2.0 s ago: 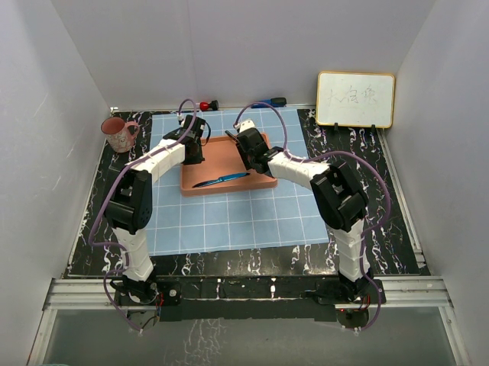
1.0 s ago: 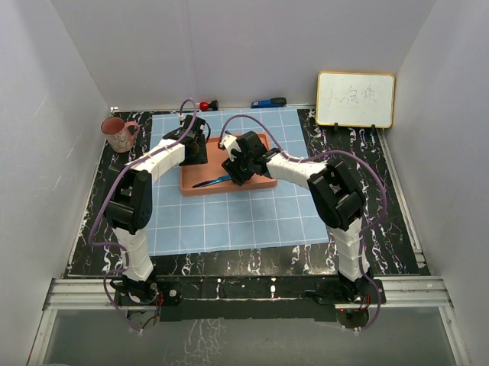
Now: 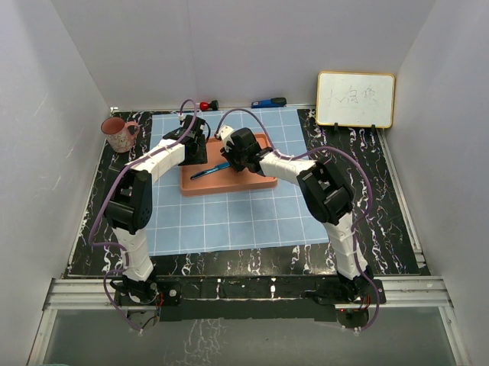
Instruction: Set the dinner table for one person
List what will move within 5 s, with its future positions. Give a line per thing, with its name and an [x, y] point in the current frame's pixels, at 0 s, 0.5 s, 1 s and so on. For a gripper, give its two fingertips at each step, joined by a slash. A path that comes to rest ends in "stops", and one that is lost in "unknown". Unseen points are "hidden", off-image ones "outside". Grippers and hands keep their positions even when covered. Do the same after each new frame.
blue knife: [216, 169] [220, 165] [224, 161] [226, 159] [228, 159] [228, 160] [227, 159] [226, 158] [227, 155] [224, 152] [218, 149]
robot's left gripper: [188, 163]/[200, 162] [189, 164]/[202, 163] [195, 158]/[214, 162] [204, 144]/[218, 152] [197, 153]/[215, 158] [199, 154]/[217, 157] [195, 143]/[215, 146] [191, 144]/[212, 146] [190, 146]/[211, 147] [190, 155]/[212, 157] [191, 157]/[212, 158]
robot's right gripper: [232, 165]/[235, 162] [234, 157]/[240, 153] [236, 162]/[244, 156] [240, 170]/[249, 163] [240, 173]/[248, 168] [241, 167]/[246, 164] [240, 175]/[242, 174] [242, 173]/[244, 172] [246, 161]/[248, 160] [239, 148]/[241, 147] [228, 148]/[230, 147]

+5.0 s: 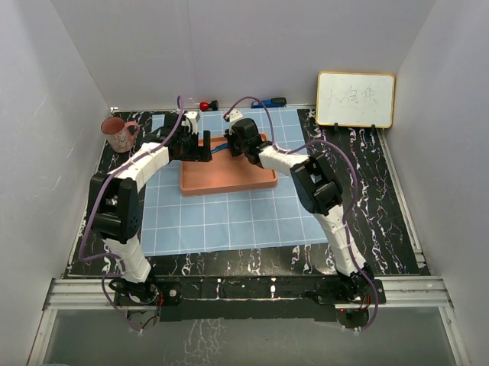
blue knife: [218, 149] [216, 149] [216, 149] [216, 149] [218, 151] [224, 155] [227, 158] [229, 160] stops
robot's left gripper: [191, 157]/[212, 158] [184, 146]/[206, 145] [192, 147]/[201, 145] [192, 148]/[194, 148] [202, 154]/[204, 154] [212, 159]/[214, 159] [218, 161]/[220, 161] [219, 164]/[220, 164] [220, 167]/[222, 167] [228, 170]/[229, 170] [228, 170]/[229, 170]
robot's right gripper: [228, 148]/[230, 147] [231, 154]/[233, 152] [235, 165]/[238, 164] [235, 166]/[237, 165] [237, 161]/[239, 160] [239, 163]/[242, 162] [245, 161]/[247, 160] [245, 159]/[247, 158] [244, 156]/[246, 155] [238, 149]/[240, 149] [232, 147]/[234, 146]

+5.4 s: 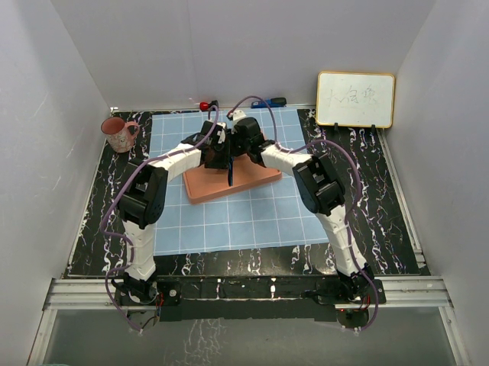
blue knife: [231, 161] [231, 161] [231, 161] [231, 161] [231, 161] [230, 160] [229, 158] [226, 158] [221, 161] stops
robot's left gripper: [220, 168]/[229, 168] [215, 168]/[232, 170] [174, 154]/[195, 149] [164, 161]/[184, 153] [164, 161]/[184, 154] [166, 161]/[186, 154] [168, 162]/[188, 155] [170, 162]/[190, 155] [171, 163]/[190, 156] [177, 165]/[196, 158] [171, 165]/[193, 158]
robot's right gripper: [226, 149]/[230, 147] [239, 158]/[247, 157] [217, 177]/[226, 174] [228, 178]/[241, 174] [228, 179]/[237, 177] [228, 178]/[233, 176] [228, 175]/[232, 174] [226, 169]/[231, 168] [225, 156]/[227, 155] [220, 167]/[228, 165] [216, 175]/[225, 173]

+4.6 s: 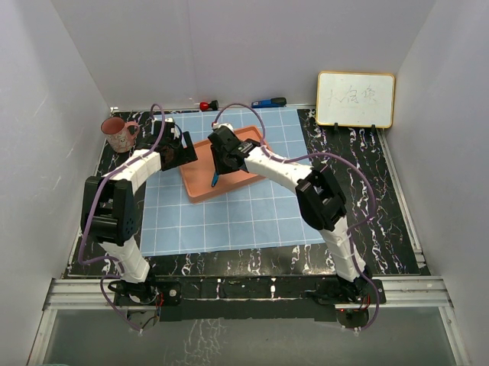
blue knife: [220, 162] [220, 162] [218, 162] [218, 162] [218, 162] [217, 162] [216, 162] [210, 161] [205, 160] stops
robot's left gripper: [176, 165]/[195, 158] [170, 166]/[192, 158] [168, 170]/[191, 162] [165, 169]/[188, 161] [165, 170]/[188, 162] [165, 170]/[188, 163] [165, 170]/[188, 163] [166, 170]/[190, 164] [171, 170]/[194, 165] [185, 159]/[204, 168] [193, 158]/[207, 170]
robot's right gripper: [219, 171]/[226, 169] [215, 175]/[224, 174] [212, 179]/[222, 177] [211, 179]/[220, 178] [212, 177]/[217, 176] [222, 171]/[224, 171] [223, 168]/[225, 167] [216, 160]/[218, 159] [208, 161]/[216, 158] [225, 169]/[234, 165] [240, 153]/[251, 149]

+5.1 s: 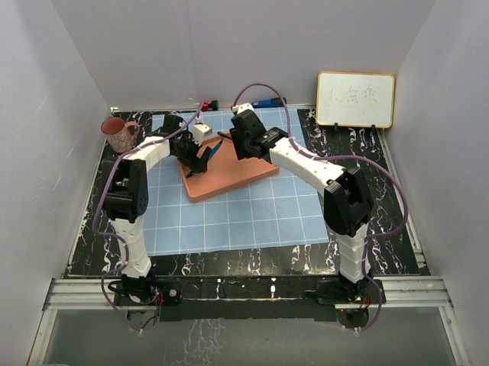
blue knife: [206, 159] [207, 159] [211, 160] [212, 162] [212, 162] [218, 158] [224, 156] [227, 157] [236, 160] [243, 164] [248, 167]
robot's left gripper: [193, 160]/[207, 171] [196, 164]/[198, 165] [202, 167]/[203, 168] [204, 162]/[207, 162] [198, 170]/[207, 172] [207, 169]/[209, 169] [215, 167]/[217, 167] [218, 168]/[220, 168] [230, 172]/[231, 172] [234, 175]/[235, 175] [235, 176]/[236, 176]
robot's right gripper: [241, 153]/[252, 149] [242, 154]/[253, 150] [243, 155]/[254, 151] [242, 156]/[253, 153] [239, 160]/[250, 156] [240, 160]/[252, 156] [242, 161]/[254, 158] [242, 162]/[254, 159] [244, 165]/[256, 163] [242, 165]/[254, 163] [237, 174]/[248, 175]

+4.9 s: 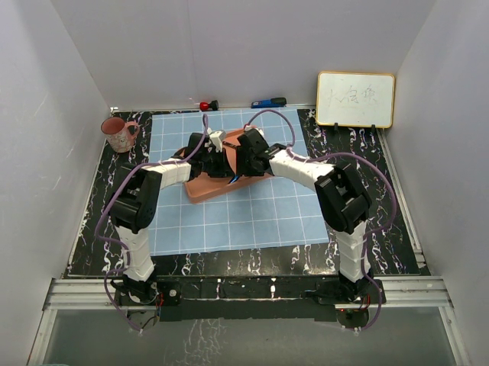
orange rectangular tray: [225, 165] [225, 165] [228, 165] [228, 165] [228, 165] [228, 165] [228, 165] [228, 161] [226, 155] stops
blue knife: [248, 167] [248, 165] [239, 159] [234, 154] [233, 152] [233, 151] [233, 152] [233, 150] stops
dark metal fork: [242, 150] [242, 151] [244, 151] hidden hidden hidden [245, 153] [245, 149] [244, 144] [233, 144] [217, 154]
robot's left gripper: [235, 175]/[236, 175] [212, 171]/[230, 172] [189, 161]/[211, 161] [180, 162]/[202, 162] [180, 163]/[202, 162] [184, 164]/[205, 163] [184, 165]/[206, 164] [185, 168]/[206, 167] [183, 168]/[204, 168] [179, 167]/[202, 164] [168, 157]/[190, 149]
robot's right gripper: [238, 174]/[249, 174] [233, 170]/[243, 171] [231, 160]/[238, 161] [234, 157]/[236, 157] [232, 156]/[241, 153] [244, 154]/[254, 148] [249, 150]/[259, 145] [251, 148]/[253, 147] [249, 147]/[251, 146] [230, 141]/[233, 140] [221, 153]/[223, 152]

